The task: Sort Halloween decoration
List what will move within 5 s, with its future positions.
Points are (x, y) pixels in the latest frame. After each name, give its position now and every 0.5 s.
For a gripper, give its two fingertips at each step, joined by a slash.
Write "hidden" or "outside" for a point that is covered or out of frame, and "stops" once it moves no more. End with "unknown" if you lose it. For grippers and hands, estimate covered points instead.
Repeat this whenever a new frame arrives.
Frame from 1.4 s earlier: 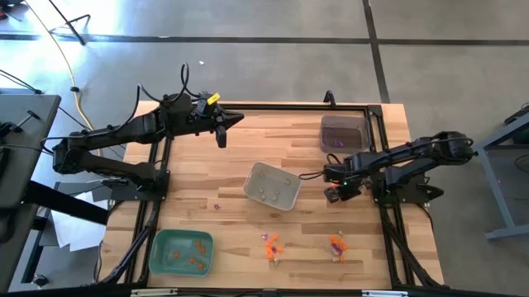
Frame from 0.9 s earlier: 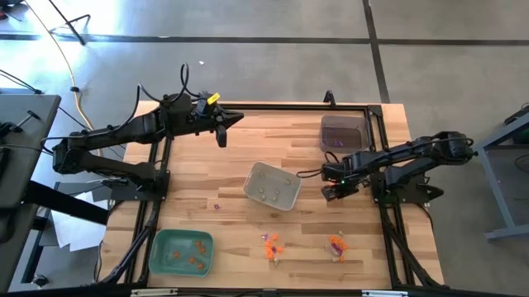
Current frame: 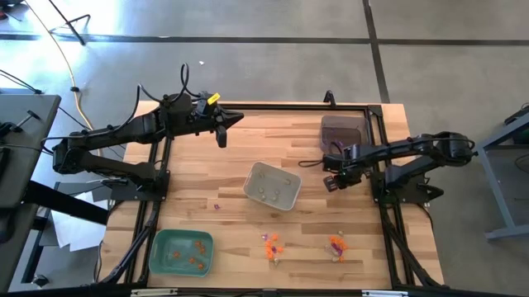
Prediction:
robot's right gripper: (341, 187)/(346, 186) (341, 183)/(346, 182) (343, 178)/(347, 177) (342, 179)/(347, 178) (340, 181)/(345, 180) (341, 184)/(345, 183) (337, 181)/(340, 180) (338, 179)/(342, 178) (332, 175)/(336, 174) (331, 179)/(335, 178) (334, 180)/(335, 180)

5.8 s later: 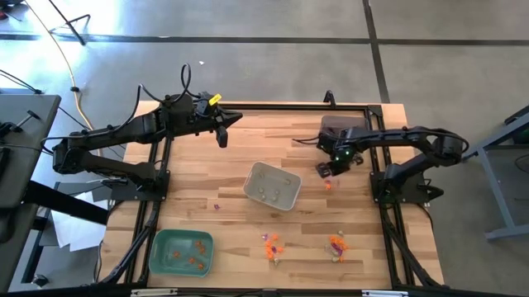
robot's left gripper: (242, 114)/(242, 114) (242, 114)/(242, 114) (242, 111)/(242, 111) (240, 104)/(240, 104) (239, 102)/(239, 102) stops
robot's right gripper: (332, 175)/(333, 175) (330, 153)/(331, 153) (342, 128)/(342, 128) (345, 124)/(346, 124) (342, 132)/(348, 129) (333, 158)/(338, 156) (336, 181)/(341, 177) (339, 186)/(344, 183) (334, 185)/(338, 182) stops

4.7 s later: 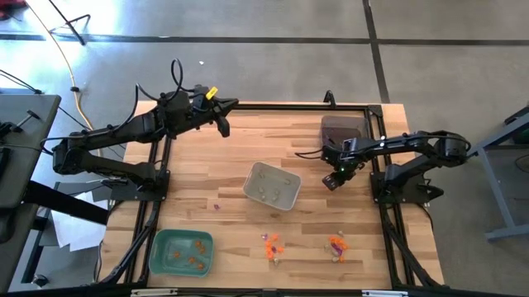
robot's right gripper: (335, 185)/(338, 183) (337, 185)/(338, 185) (337, 184)/(337, 184) (338, 175)/(338, 175) (335, 148)/(335, 148) (345, 125)/(345, 125) (346, 126)/(351, 124) (335, 144)/(341, 141) (327, 175)/(333, 172) (325, 184)/(331, 181) (324, 182)/(329, 180)

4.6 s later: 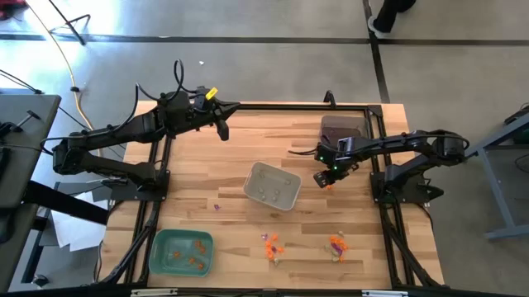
robot's right gripper: (326, 183)/(332, 181) (324, 182)/(329, 180) (326, 182)/(328, 181) (330, 183)/(330, 182) (330, 184)/(330, 184) (328, 180)/(328, 180) (334, 155)/(334, 155) (346, 123)/(346, 123) (346, 123)/(349, 121) (337, 138)/(342, 137) (327, 162)/(331, 159)

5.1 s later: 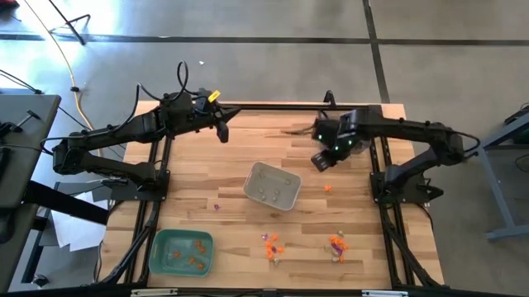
small orange pumpkin decoration: (327, 188) hidden hidden hidden hidden hidden hidden hidden hidden (273, 103) (271, 101)
robot's left gripper: (240, 108)/(240, 108) (241, 113)/(241, 113) (241, 114)/(241, 114) (241, 107)/(241, 107) (242, 105)/(242, 105) (242, 105)/(242, 105) (242, 105)/(242, 105) (242, 105)/(242, 105) (242, 109)/(242, 109) (247, 105)/(247, 107) (257, 96)/(261, 104)
robot's right gripper: (326, 165)/(331, 163) (324, 176)/(328, 172) (333, 192)/(337, 189) (327, 195)/(331, 192) (322, 190)/(326, 188) (323, 189)/(326, 187) (325, 188)/(325, 188) (313, 175)/(313, 175) (290, 133)/(290, 133) (271, 106)/(271, 106) (270, 104)/(270, 104)

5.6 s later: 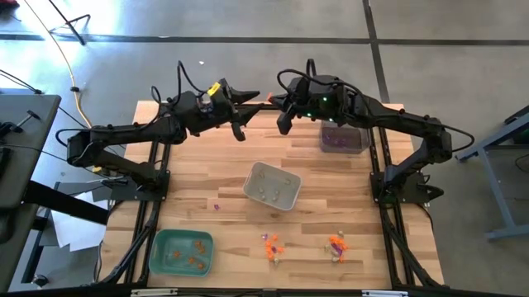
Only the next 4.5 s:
robot's left gripper: (260, 93)/(264, 103) (260, 93)/(264, 103) (260, 93)/(264, 103) (262, 98)/(262, 98) (262, 98)/(262, 98) (259, 94)/(259, 94) (259, 135)/(259, 135) (217, 204)/(217, 204) (172, 238)/(172, 238) (178, 242)/(178, 242)
robot's right gripper: (269, 100)/(269, 100) (262, 100)/(262, 100) (259, 103)/(259, 103) (259, 104)/(259, 104) (259, 103)/(260, 102) (273, 100)/(280, 90) (282, 114)/(288, 103) (285, 132)/(291, 123) (288, 151)/(294, 142) (297, 157)/(303, 148)

